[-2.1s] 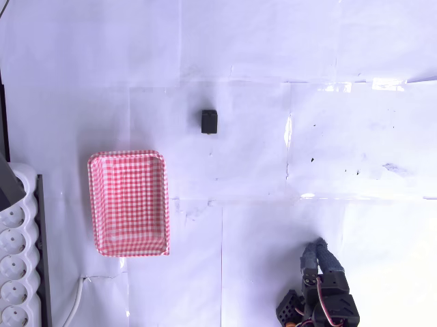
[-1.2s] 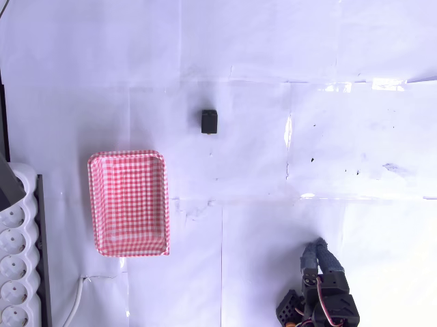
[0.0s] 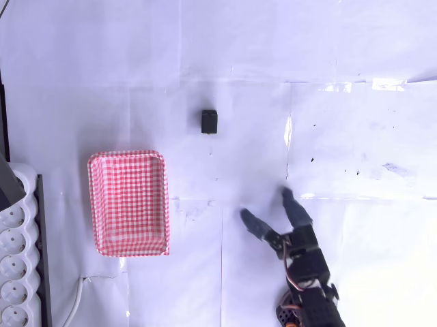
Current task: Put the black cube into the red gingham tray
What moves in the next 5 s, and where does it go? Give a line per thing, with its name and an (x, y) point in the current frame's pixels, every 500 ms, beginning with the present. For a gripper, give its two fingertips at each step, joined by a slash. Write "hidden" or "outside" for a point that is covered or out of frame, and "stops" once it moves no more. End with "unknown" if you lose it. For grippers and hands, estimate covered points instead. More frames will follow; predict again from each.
black cube: (210, 122) (210, 122) (210, 122) (210, 122) (210, 122) (210, 122) (210, 122) (210, 120) (211, 117) (214, 121) (178, 177)
robot gripper: (242, 211)/(286, 189) (219, 176)/(262, 149) (200, 163)/(244, 130) (190, 152)/(236, 117) (185, 142)/(231, 106) (183, 135)/(228, 101) (183, 129)/(226, 97) (186, 122)/(223, 96) (193, 116)/(221, 97) (199, 120)/(224, 108) (165, 180)/(191, 166)

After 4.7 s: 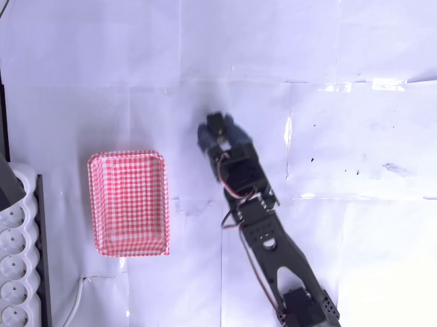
black cube: (216, 125) (153, 213) (127, 224) (124, 211) (123, 202) stops
robot gripper: (202, 125)/(227, 116) (140, 216)/(166, 200) (117, 228)/(138, 208) (110, 228)/(136, 201) (107, 240)/(140, 204) (188, 248)/(217, 219) (311, 231)/(323, 223) (315, 234)/(325, 229) (311, 244)/(321, 238) stops

